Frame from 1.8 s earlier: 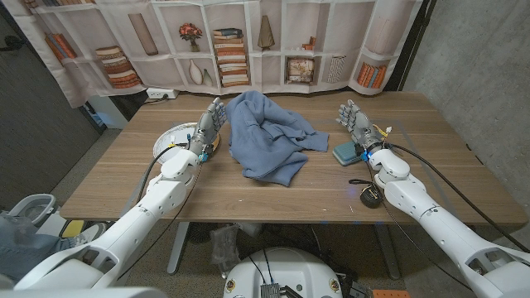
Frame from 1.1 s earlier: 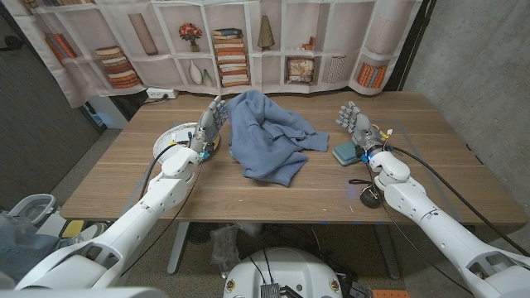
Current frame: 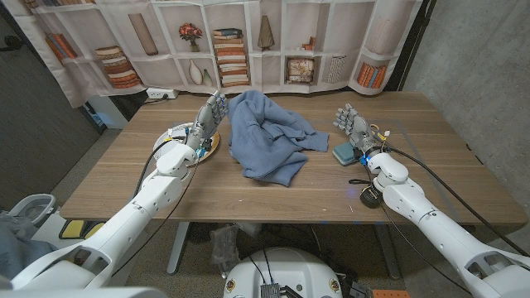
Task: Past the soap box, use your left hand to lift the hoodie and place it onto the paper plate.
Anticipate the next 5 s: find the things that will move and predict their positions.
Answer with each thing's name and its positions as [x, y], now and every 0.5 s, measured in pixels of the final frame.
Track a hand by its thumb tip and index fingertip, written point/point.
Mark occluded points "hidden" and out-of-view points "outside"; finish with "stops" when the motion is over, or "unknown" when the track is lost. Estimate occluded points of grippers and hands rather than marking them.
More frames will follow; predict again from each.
left hand: [218, 91]/[224, 95] [217, 87]/[224, 90] [217, 82]/[224, 85] [216, 78]/[223, 80] [219, 72]/[225, 74] [221, 69]/[227, 71] [221, 68]/[227, 69] [222, 68]/[225, 66] [225, 69]/[224, 64] [228, 70]/[224, 62] [231, 69]/[225, 61]
right hand: [348, 104]/[339, 109] [349, 101]/[340, 106] [350, 98]/[341, 102] [356, 94]/[346, 99] [362, 93]/[352, 97] stops

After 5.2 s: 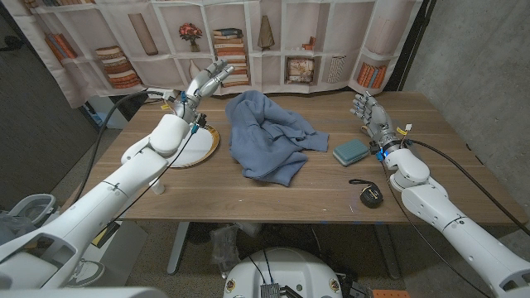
left hand: [233, 68]/[226, 60] [239, 66]/[232, 57] [252, 74]/[239, 58] [259, 83]/[244, 59] [264, 89]/[248, 61] [267, 92]/[250, 63] [270, 97]/[254, 68] [272, 104]/[258, 75] [275, 111]/[260, 80] [277, 116]/[263, 86] [277, 120]/[262, 91]

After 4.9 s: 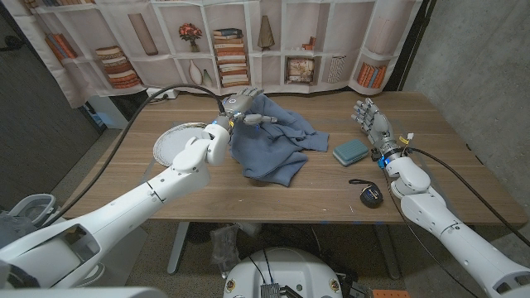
left hand: [277, 120]/[263, 90] [276, 121]/[261, 92] [277, 121]/[259, 94] [277, 124]/[260, 98] [277, 127]/[261, 103] [277, 131]/[263, 107] [272, 135]/[263, 110] [268, 138]/[264, 113] [265, 138]/[262, 115] [262, 137]/[260, 116] [261, 137]/[257, 118]
right hand: [368, 99]/[358, 102] [366, 99]/[356, 103] [367, 99]/[358, 102] [365, 99]/[356, 102] [363, 99]/[354, 102] [362, 99]/[353, 102] [361, 99]/[352, 102] [359, 99]/[350, 102] stops

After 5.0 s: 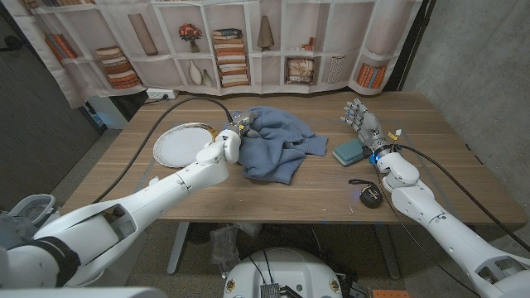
blue hoodie: [270, 142] [269, 142] [269, 143] [268, 143] [267, 141] [266, 138] [264, 134] [262, 129] [260, 124] [260, 116] [261, 110]
left hand: [261, 137]/[258, 118] [260, 136]/[255, 118] [258, 135]/[253, 117] [256, 132]/[252, 114] [255, 124]/[251, 106] [255, 116]/[250, 97] [254, 106]/[249, 86] [252, 98]/[247, 78] [251, 88]/[247, 68] [253, 76]/[251, 54] [257, 66]/[254, 41]

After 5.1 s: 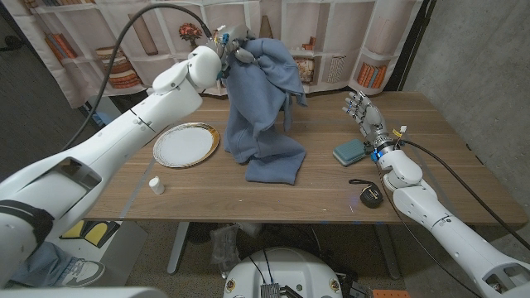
blue hoodie: [261, 108] [262, 103] [262, 96] [262, 91] [260, 87] [254, 85] [247, 86] [240, 88] [233, 91] [229, 96] [226, 99]
left hand: [258, 64]/[255, 38] [260, 55]/[258, 27] [261, 47]/[259, 17] [261, 41]/[256, 9] [260, 34]/[252, 2] [250, 31]/[239, 0] [237, 32]/[225, 0] [226, 35]/[213, 1] [216, 41]/[202, 7] [210, 48]/[195, 15] [205, 54]/[189, 22]

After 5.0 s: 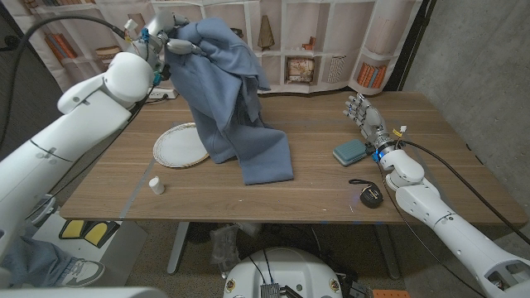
blue hoodie: [226, 99] [222, 104] [217, 108] [214, 113] [213, 118] [212, 122] [211, 124] [211, 127] [213, 130] [215, 135] [216, 138]
left hand: [205, 54]/[189, 22] [197, 61]/[180, 31] [189, 69]/[171, 40] [184, 77]/[167, 50] [181, 82]/[165, 56] [178, 89]/[162, 65] [173, 92]/[158, 70] [172, 95]/[157, 75] [173, 100]/[158, 80] [172, 107]/[159, 89] [171, 114]/[157, 98]
right hand: [359, 94]/[349, 97] [357, 95]/[347, 98] [354, 96]/[345, 99] [354, 94]/[346, 98] [356, 94]/[348, 98] [356, 94]/[348, 99] [355, 94]/[347, 99] [354, 95]/[346, 99] [353, 95]/[344, 100] stops

